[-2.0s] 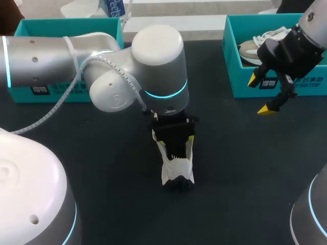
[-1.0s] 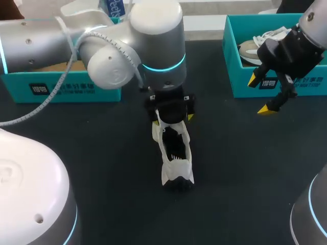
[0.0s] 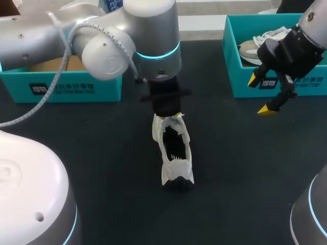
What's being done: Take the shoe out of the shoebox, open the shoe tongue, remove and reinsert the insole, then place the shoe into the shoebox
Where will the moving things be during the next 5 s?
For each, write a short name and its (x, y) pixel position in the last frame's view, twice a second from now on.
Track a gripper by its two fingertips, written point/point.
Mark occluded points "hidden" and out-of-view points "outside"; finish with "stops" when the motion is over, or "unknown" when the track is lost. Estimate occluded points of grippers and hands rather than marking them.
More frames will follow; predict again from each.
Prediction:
robot's left gripper: (174, 118)/(165, 119) (174, 128)/(166, 130) (174, 138)/(167, 139) (174, 136)/(169, 137) (175, 137)/(164, 140) (179, 131)/(151, 139) (173, 131)/(148, 146) (159, 129)/(145, 152) (156, 136)/(156, 162) (170, 154)/(172, 181) (178, 161)/(180, 187)

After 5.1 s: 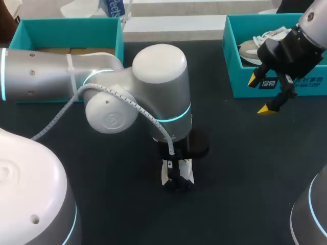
white sneaker with navy logo: (173, 146) (173, 146) (169, 145) (164, 129) (160, 103) (155, 77) (145, 61) (121, 43) (92, 32) (65, 25) (39, 18)
robot's left gripper: (178, 163)/(179, 188) (178, 175)/(178, 194) (174, 183)/(174, 189) (169, 167)/(168, 172) (153, 124)/(151, 129) (150, 112)/(148, 117) (143, 101)/(141, 105) (111, 73)/(108, 77) (76, 54)/(72, 57) (50, 39)/(46, 41) (22, 34)/(17, 36)

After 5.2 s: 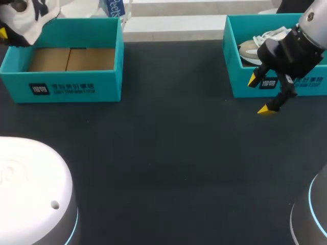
white sneaker with navy logo: (28, 15) (24, 15) (24, 17) (31, 21) (36, 24) (42, 27) (48, 31) (52, 40) (56, 49) (60, 58) (64, 66)
robot's left gripper: (9, 37)/(4, 39) (3, 37)/outside (2, 37)/outside outside outside outside (2, 32)/outside (14, 39)/(9, 38) (18, 52)/(13, 51) (21, 64)/(16, 63) (25, 74)/(20, 73)

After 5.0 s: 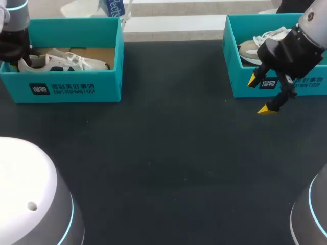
robot's left gripper: (25, 74)/(20, 73) (29, 80)/(24, 79) (30, 83)/(21, 81) (30, 81)/(21, 78) (32, 76)/(21, 74) (34, 66)/(17, 63) (25, 49)/(8, 50) (14, 40)/outside stops
robot's right gripper: (260, 115)/(251, 90) (260, 115)/(251, 90) (260, 115)/(251, 90) (260, 115)/(251, 90) (260, 115)/(251, 90) (260, 115)/(251, 90) (260, 115)/(251, 90) (262, 100)/(260, 76) (270, 69)/(282, 49) (268, 70)/(286, 52) (278, 60)/(298, 44)

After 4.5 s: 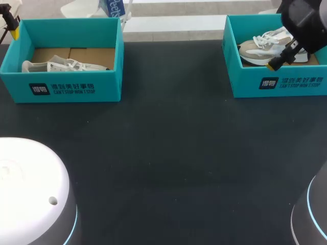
robot's right gripper: (268, 70)/(286, 52) (278, 60)/(298, 44) (300, 32)/(325, 24) (302, 19)/outside (300, 17)/(326, 16) (301, 28)/(326, 25) (297, 27)/(321, 25) (302, 33)/(317, 31) (306, 35)/(319, 34) (304, 37)/(315, 35) (304, 39)/(315, 37)

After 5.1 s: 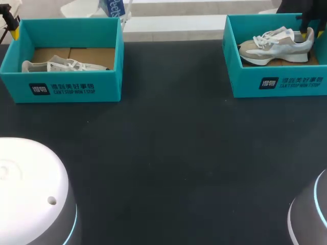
beige and white sneaker: (277, 47) (278, 43) (280, 26) (277, 9) (267, 10) (255, 13) (240, 24) (225, 36) (202, 52) (179, 88) (169, 119)
robot's right gripper: (304, 41)/(315, 39) (308, 43)/(311, 42) (317, 24)/(319, 24) (321, 1)/(324, 0) outside (296, 8)/(300, 7) (292, 12)/(296, 11) (285, 24)/(289, 23) (252, 51)/(255, 50) (230, 87)/(233, 86) (221, 118)/(224, 117)

